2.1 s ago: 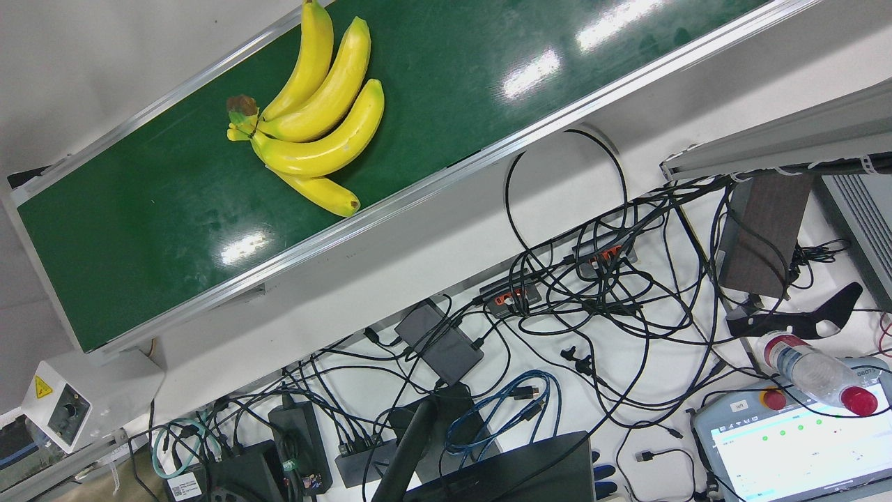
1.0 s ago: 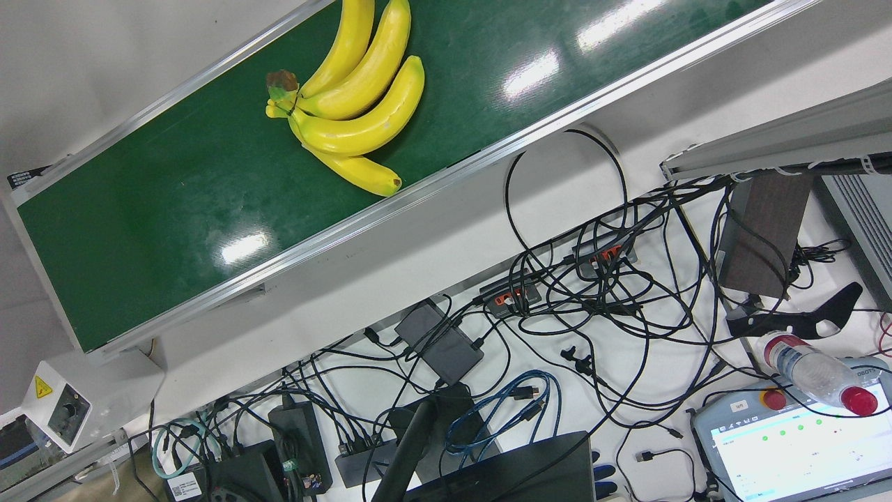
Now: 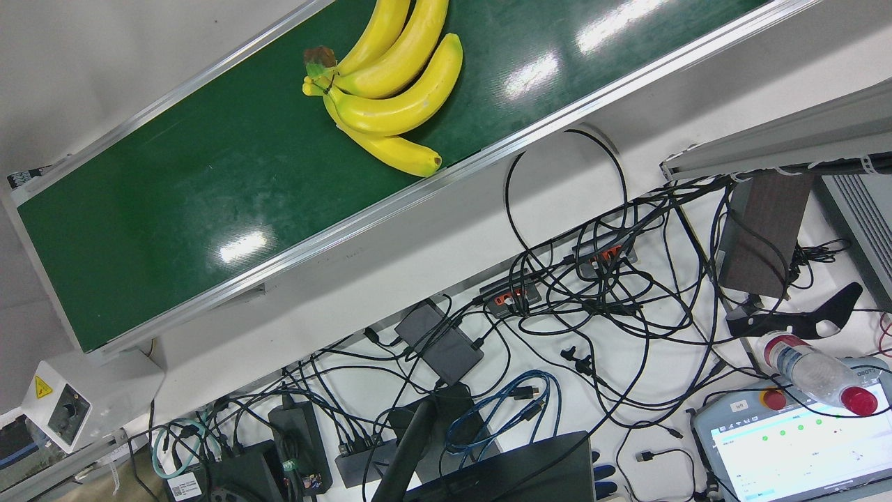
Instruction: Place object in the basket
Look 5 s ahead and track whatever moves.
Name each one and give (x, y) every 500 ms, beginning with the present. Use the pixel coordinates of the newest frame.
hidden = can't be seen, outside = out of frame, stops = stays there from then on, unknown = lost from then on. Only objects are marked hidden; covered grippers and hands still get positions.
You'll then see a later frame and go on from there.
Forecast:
yellow banana bunch: (393, 70) (414, 58) (434, 46) (455, 34) (476, 22) (496, 12) (518, 6) (541, 3) (563, 0) (587, 0) (611, 0)

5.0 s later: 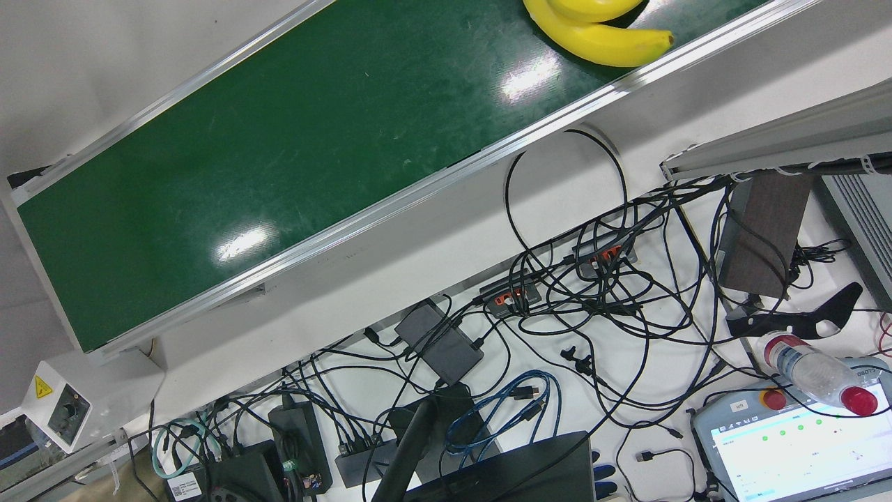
yellow banana bunch: (609, 0) (636, 0) (663, 0) (692, 0) (717, 0) (743, 0) hidden hidden hidden hidden hidden

